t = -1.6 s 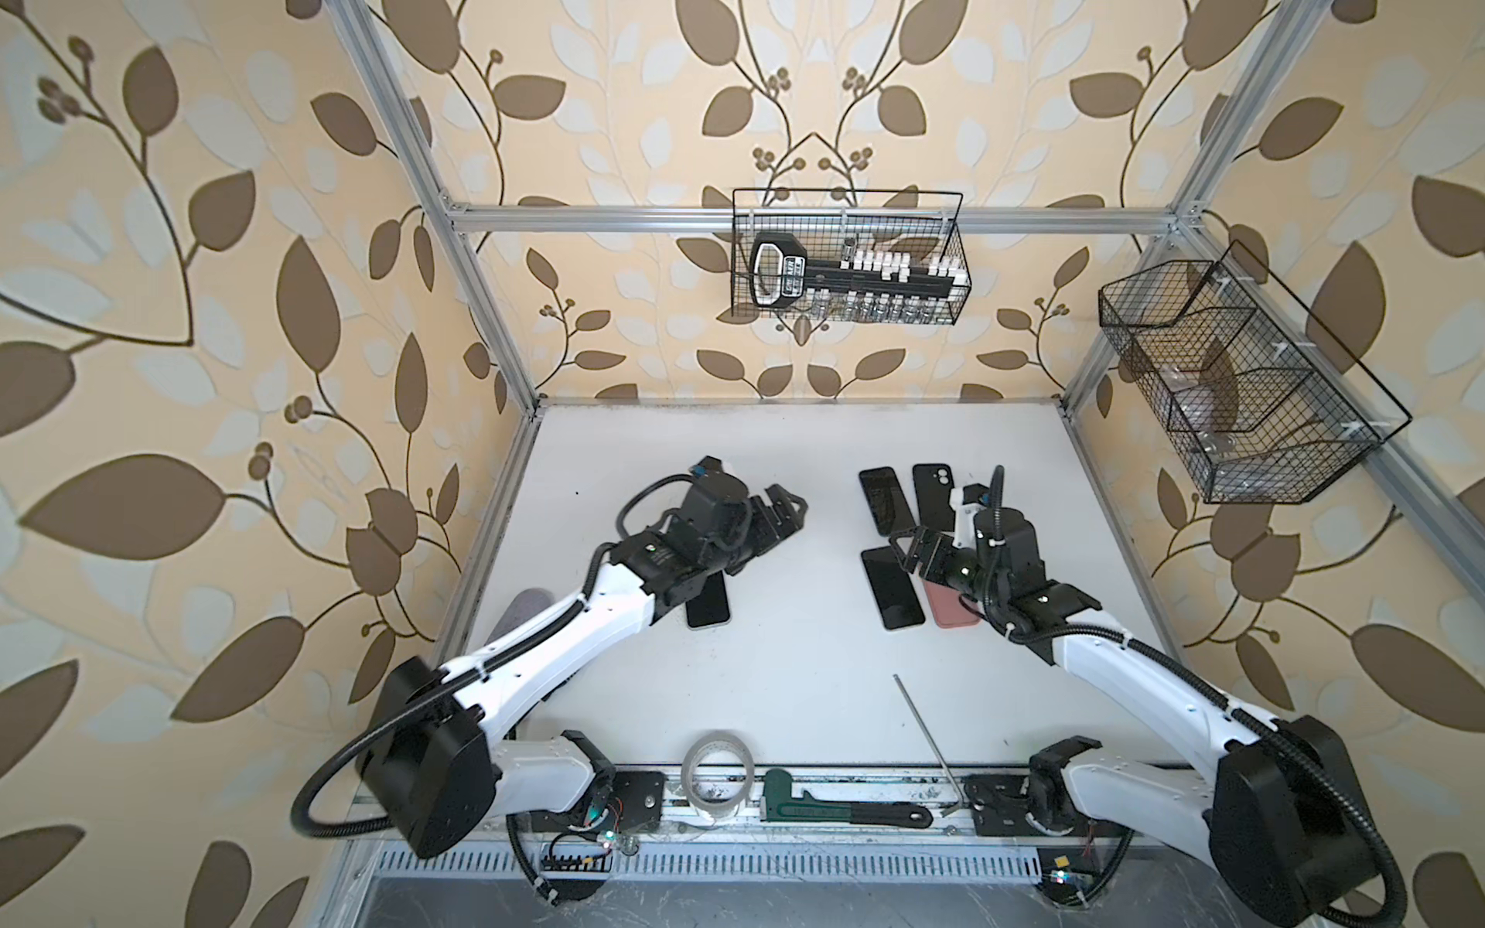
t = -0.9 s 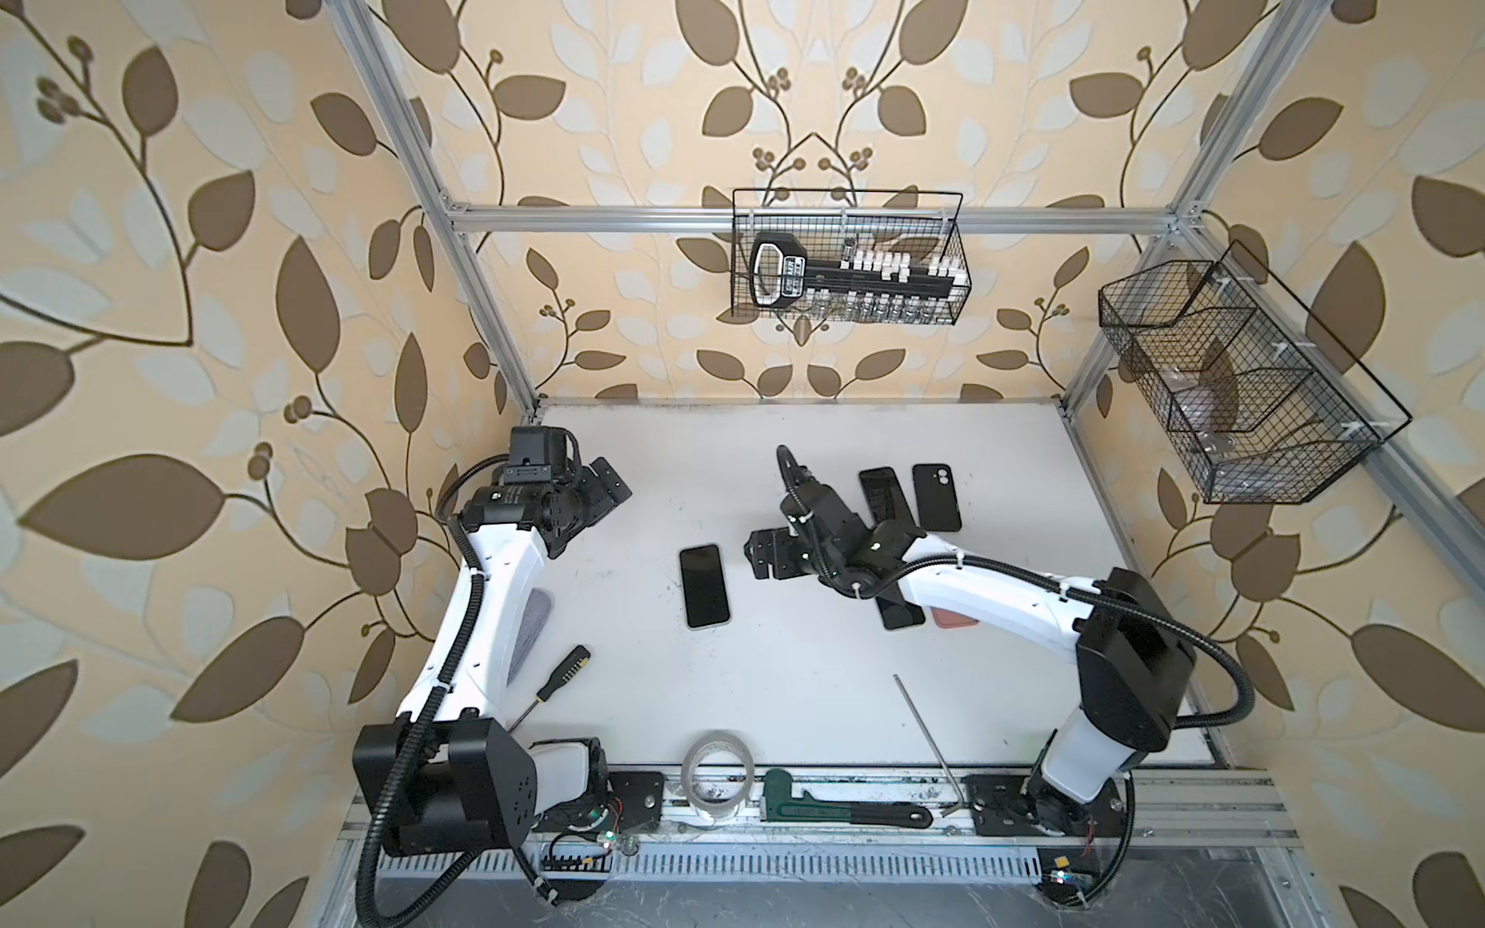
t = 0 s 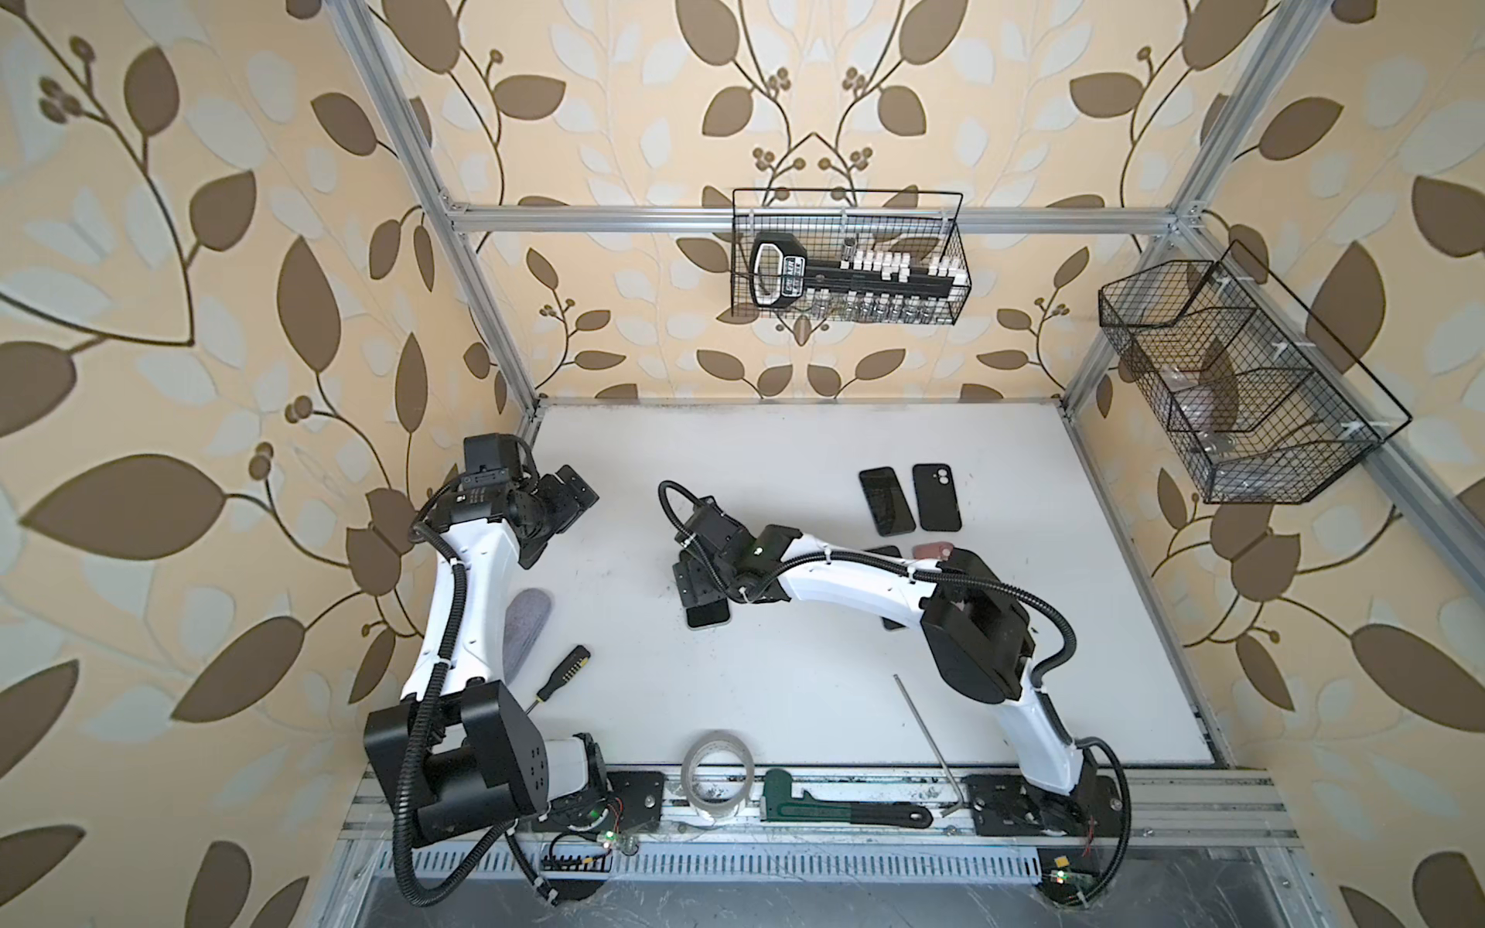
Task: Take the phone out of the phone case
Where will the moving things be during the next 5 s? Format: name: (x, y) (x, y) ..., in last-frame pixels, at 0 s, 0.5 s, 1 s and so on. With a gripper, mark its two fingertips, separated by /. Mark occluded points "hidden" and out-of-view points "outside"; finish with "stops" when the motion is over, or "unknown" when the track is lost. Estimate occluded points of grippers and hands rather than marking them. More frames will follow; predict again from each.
black phone in pale case: (703, 585) (703, 585) (703, 585) (703, 585) (704, 585) (705, 586) (728, 576) (753, 570) (768, 569) stops
left gripper: (596, 499)/(566, 466) (592, 500)/(560, 467) (589, 501)/(559, 469) (589, 502)/(559, 469) (590, 503)/(560, 471) (592, 503)/(561, 471) (593, 505)/(563, 472) (622, 513)/(592, 482) (659, 521)/(628, 493) stops
right gripper: (687, 601)/(677, 571) (673, 612)/(666, 577) (672, 617)/(665, 580) (673, 619)/(666, 583) (676, 619)/(668, 586) (681, 617)/(674, 589) (706, 607)/(698, 580) (733, 600)/(724, 572) stops

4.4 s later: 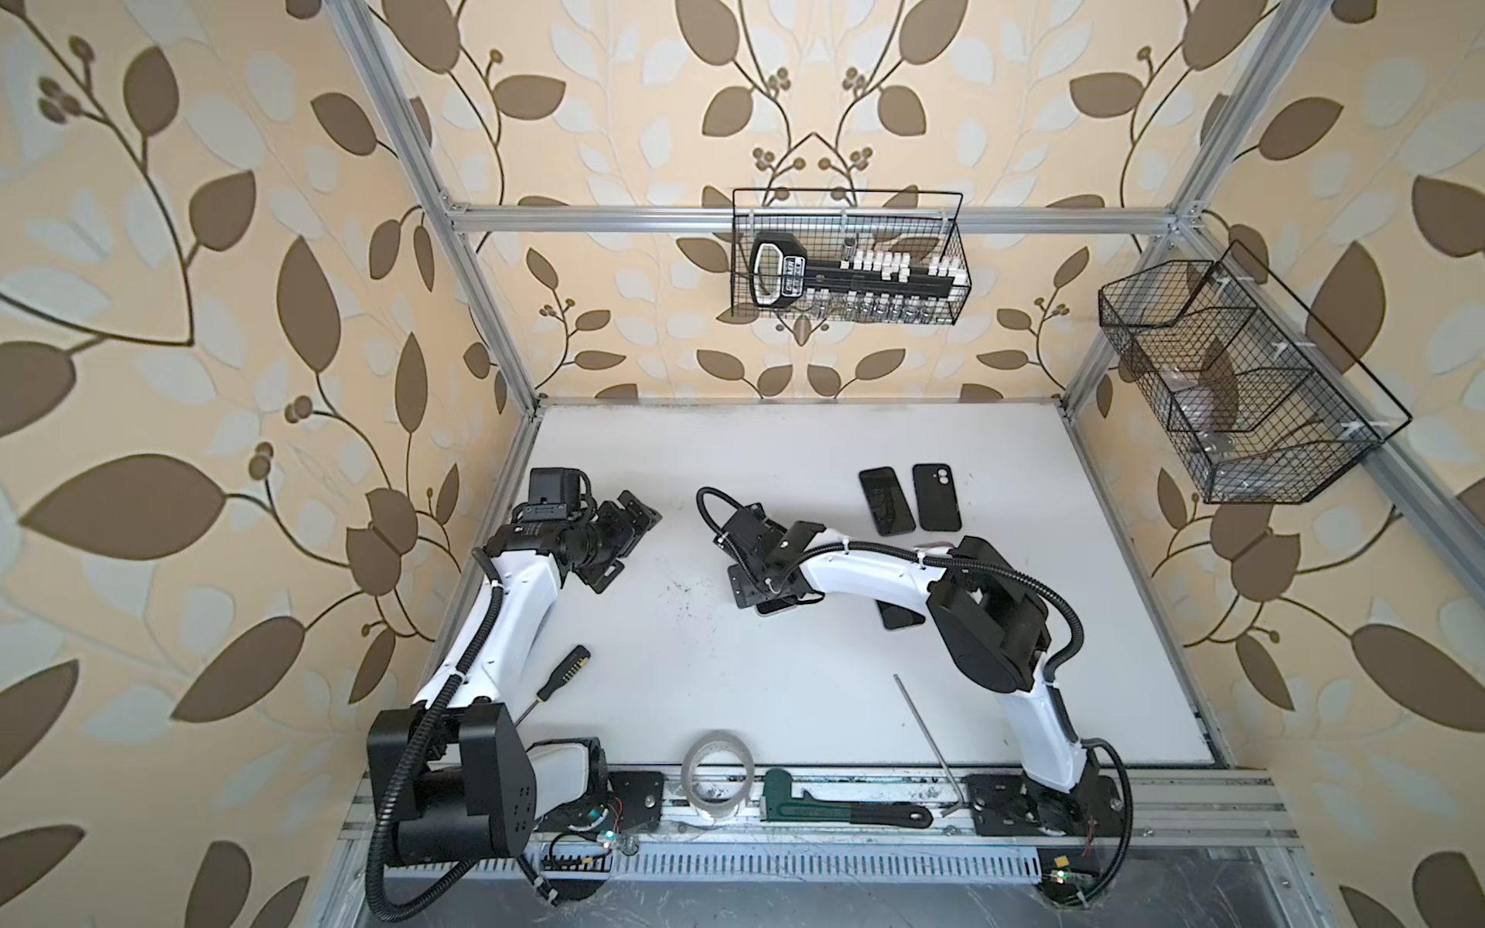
left gripper: (659, 517)/(627, 490) (659, 517)/(627, 490) (659, 517)/(627, 490) (676, 524)/(642, 496) (705, 534)/(671, 507) (734, 543)/(702, 516) (745, 548)/(717, 521) (750, 549)/(728, 526) (750, 548)/(736, 532) stops
right gripper: (740, 606)/(731, 573) (740, 608)/(731, 573) (745, 606)/(738, 575) (750, 602)/(741, 574) (756, 598)/(746, 565) (762, 593)/(751, 552) (762, 586)/(752, 551) (760, 583)/(751, 553) (757, 586)/(749, 556) (762, 582)/(754, 552) (769, 576)/(761, 547)

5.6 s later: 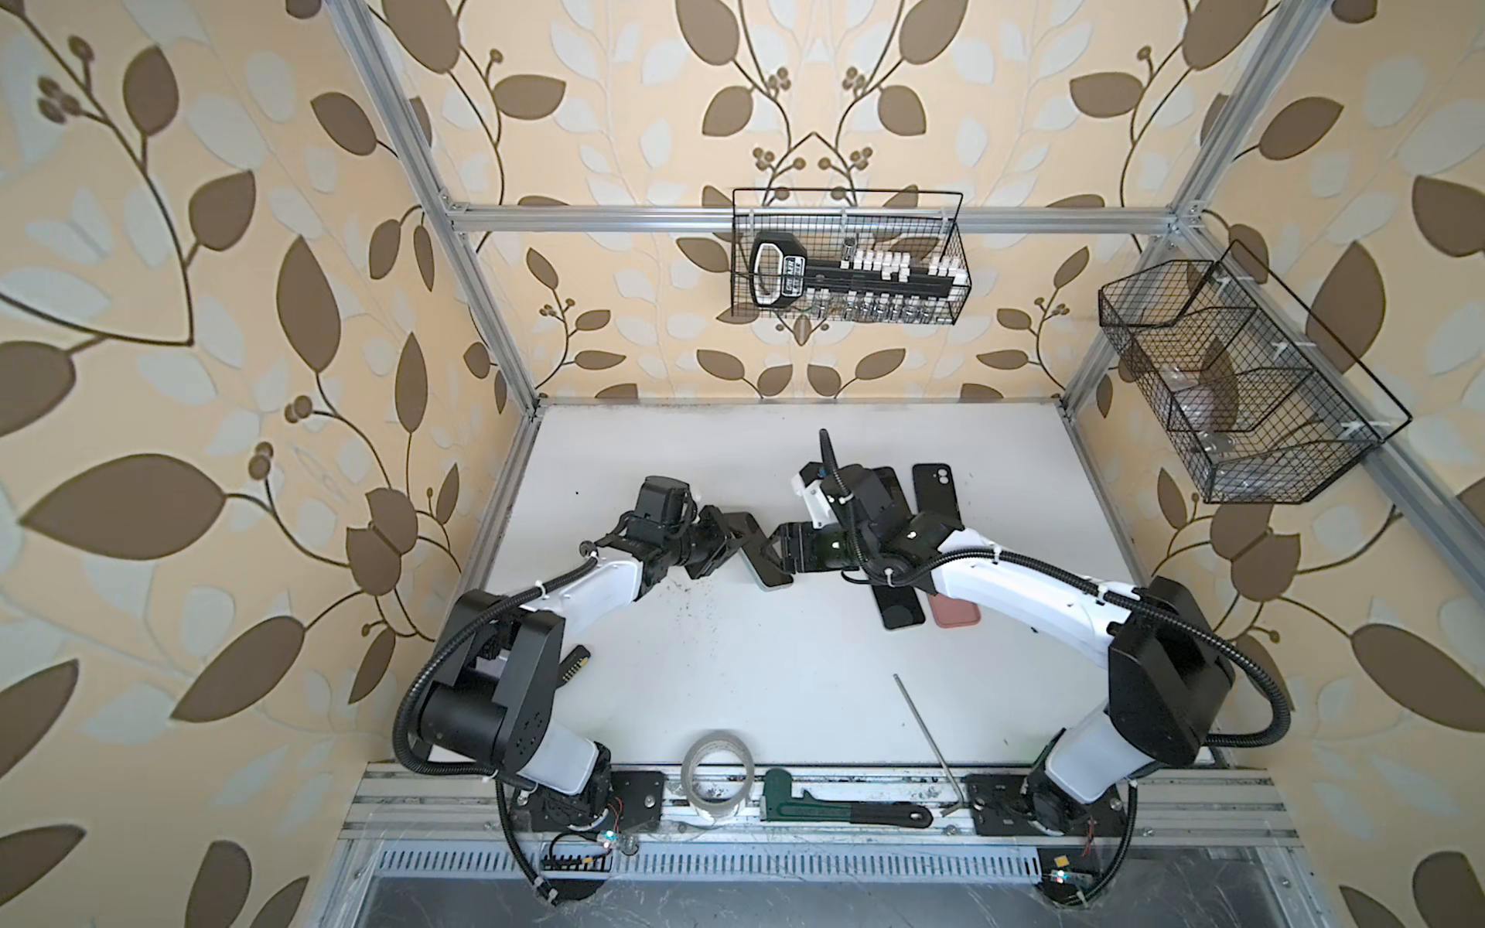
black phone in pale case: (759, 550) (754, 503) (794, 496) (796, 487) (799, 484) (801, 483) (801, 481) (803, 482) (808, 481) stops
left gripper: (742, 534)/(736, 541) (738, 492)/(733, 503) (775, 490)/(770, 501) (777, 483)/(773, 494) (781, 481)/(776, 492) (782, 480)/(777, 492) (782, 479)/(777, 490) (785, 479)/(780, 491) (790, 478)/(785, 490) (796, 474)/(791, 486) (801, 471)/(796, 483)
right gripper: (777, 568)/(768, 541) (801, 548)/(803, 541) (810, 538)/(812, 529) (805, 534)/(807, 527) (803, 532)/(807, 525) (804, 533)/(807, 526) (805, 534)/(807, 527) (804, 534)/(807, 527) (811, 533)/(816, 525) (824, 532)/(829, 524) (834, 531)/(839, 522)

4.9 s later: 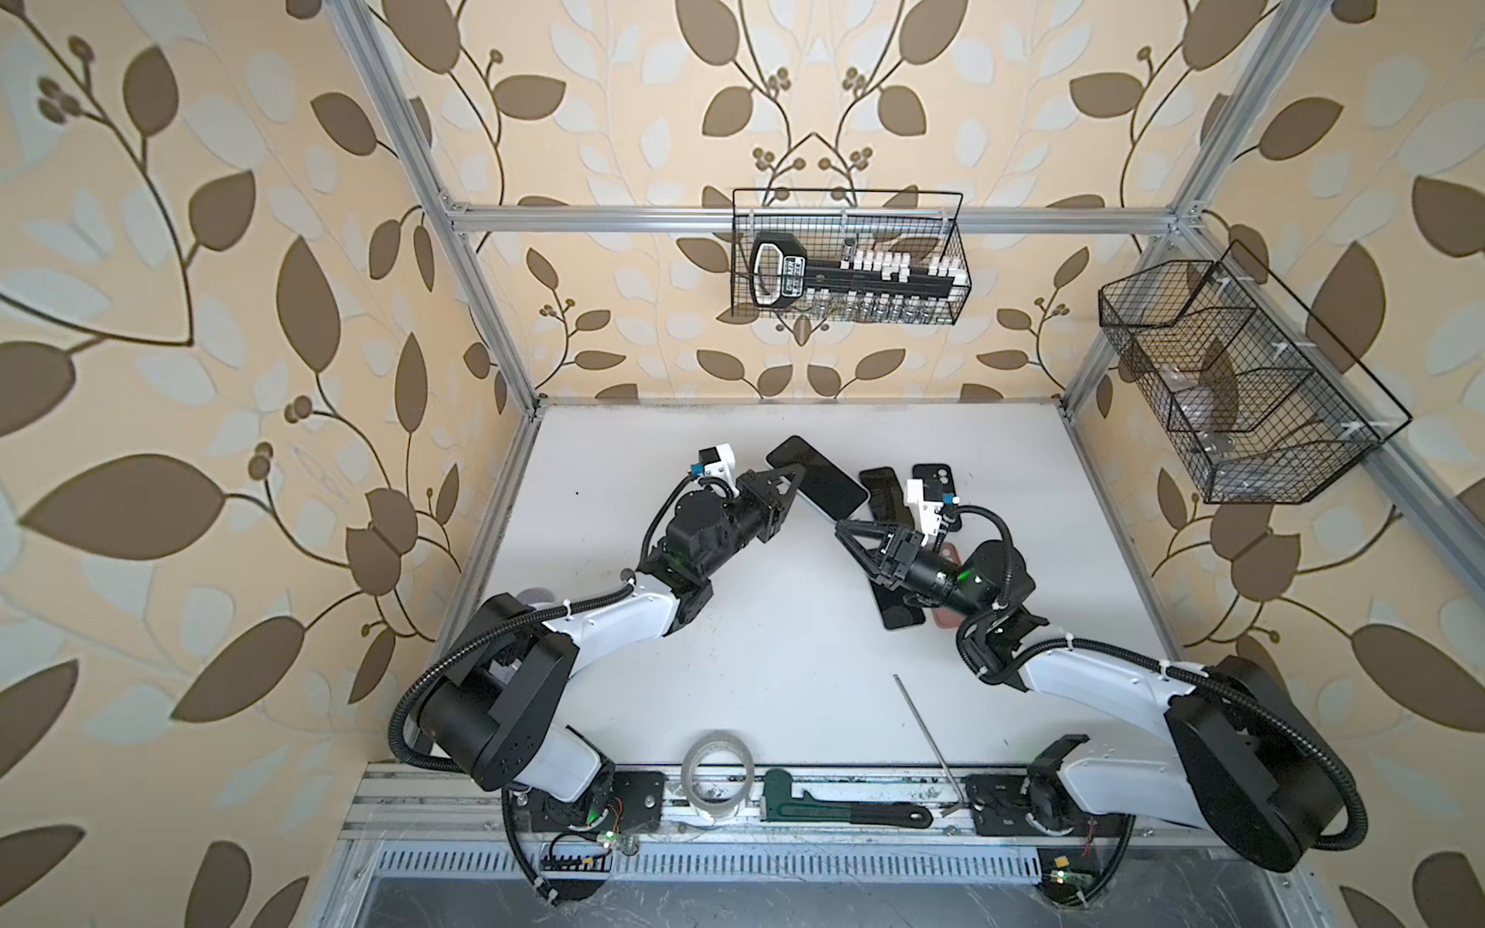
black phone in pale case: (817, 478) (818, 478) (819, 478) (819, 478) (818, 478) (816, 480) (814, 486) (807, 478) (784, 466) (794, 476) (812, 492)
left gripper: (801, 471)/(796, 483) (801, 471)/(797, 483) (802, 471)/(798, 483) (803, 471)/(798, 483) (802, 471)/(797, 483) (800, 473)/(795, 485) (795, 482)/(790, 493) (788, 474)/(783, 486) (771, 454)/(767, 466) (788, 460)/(782, 469) (812, 473)/(805, 478)
right gripper: (835, 531)/(840, 522) (829, 529)/(834, 520) (823, 528)/(829, 518) (817, 527)/(824, 520) (817, 528)/(822, 521) (816, 531)/(821, 524) (814, 542)/(819, 535) (814, 556)/(821, 547) (824, 551)/(841, 534) (832, 555)/(845, 532) (840, 561)/(845, 534)

